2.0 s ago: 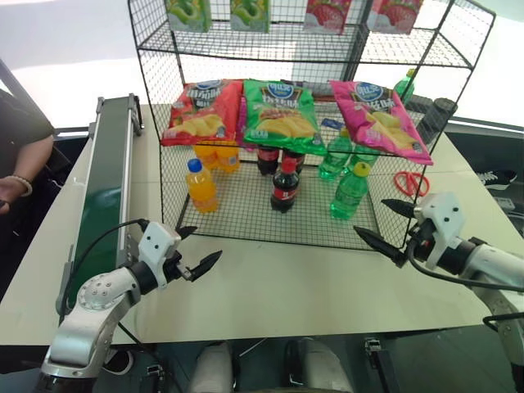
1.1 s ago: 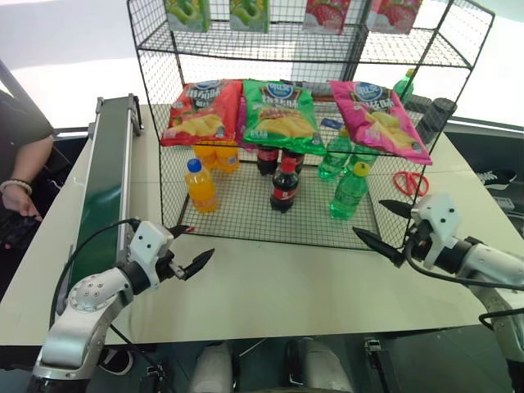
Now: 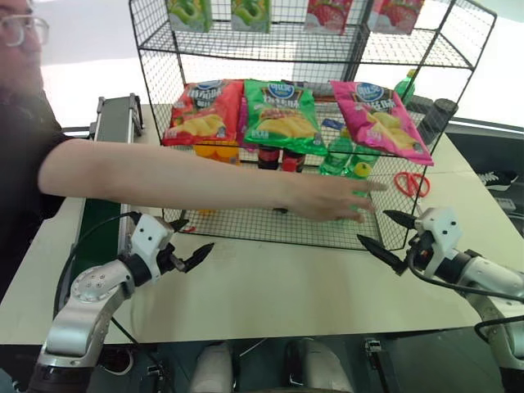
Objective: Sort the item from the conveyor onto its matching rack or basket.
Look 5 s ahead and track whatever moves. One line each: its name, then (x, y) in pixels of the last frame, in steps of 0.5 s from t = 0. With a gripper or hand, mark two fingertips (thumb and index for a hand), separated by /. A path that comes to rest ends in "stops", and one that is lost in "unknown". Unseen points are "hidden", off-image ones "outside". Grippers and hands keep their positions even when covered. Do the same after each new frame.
green soda bottle with yellow cap: (350, 192) (350, 192) (288, 188) (80, 100) (94, 84) (98, 90) (95, 97) (95, 106) (91, 119) (87, 131) (83, 146)
left gripper: (189, 220)/(215, 242) (191, 221)/(216, 242) (191, 220)/(216, 242) (192, 227)/(217, 248) (186, 226)/(213, 247) (177, 223)/(206, 243) (161, 213)/(193, 232) (55, 218)/(100, 210) (53, 227)/(97, 216) (60, 226)/(103, 216) (62, 226)/(106, 216)
right gripper: (356, 235)/(382, 211) (357, 237)/(382, 214) (353, 234)/(377, 210) (354, 238)/(379, 214) (350, 237)/(373, 213) (346, 233)/(368, 208) (341, 233)/(363, 208) (296, 246)/(309, 209) (277, 264)/(288, 226) (262, 270)/(275, 228) (257, 267)/(270, 225)
hand on the left: outside outside (35, 217)/(44, 215) (18, 216)/(39, 224) (17, 215)/(41, 222) (13, 214)/(38, 222) (7, 214)/(25, 223) (3, 211)/(18, 221) (2, 205)/(11, 221) (3, 206)/(4, 222) (2, 205)/(2, 220)
hand on the right: (354, 176)/(387, 187) (357, 174)/(368, 168) (288, 156)/(305, 151) (62, 62)/(78, 54) (79, 63)/(90, 59) (82, 65)/(93, 59) outside outside outside outside outside

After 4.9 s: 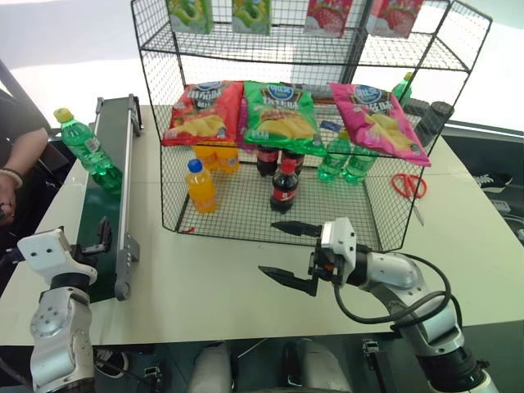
green soda bottle with yellow cap: (84, 143) (80, 159) (75, 175) (71, 196) (63, 216) (62, 218) (206, 202) (241, 208) (277, 214) (306, 204) (337, 194)
left gripper: (62, 226)/(106, 216) (62, 226)/(105, 217) (61, 227)/(105, 219) (59, 227)/(102, 217) (56, 228)/(98, 214) (51, 227)/(92, 214) (188, 204)/(227, 219) (226, 206)/(255, 229) (264, 208)/(282, 240) (244, 216)/(264, 247) (238, 213)/(259, 245)
right gripper: (258, 266)/(270, 224) (256, 268)/(267, 226) (254, 270)/(265, 227) (253, 269)/(265, 226) (253, 271)/(264, 227) (254, 269)/(264, 225) (260, 239)/(271, 200) (260, 233)/(276, 199) (260, 227)/(281, 198) (288, 211)/(312, 189) (322, 193)/(349, 182)
hand on the left: (2, 205)/(2, 221) (2, 201)/(2, 217) (4, 193)/(2, 209) (7, 190)/(2, 205) (10, 191)/(2, 206) (9, 188)/(2, 204) (9, 189)/(2, 205) (7, 190)/(2, 206) (6, 191)/(2, 206) (3, 198)/(4, 212) (2, 213)/(3, 230)

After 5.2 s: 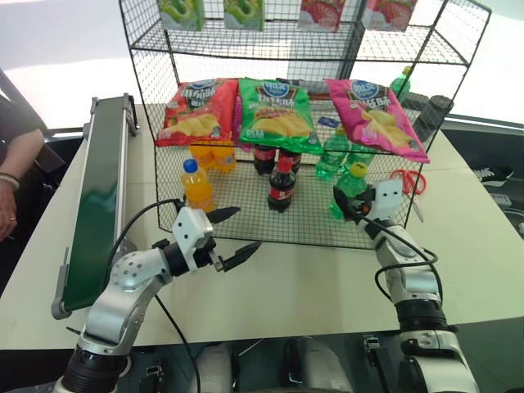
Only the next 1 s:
right gripper: (334, 187)/(363, 180) (330, 183)/(368, 179) (343, 215)/(372, 196)

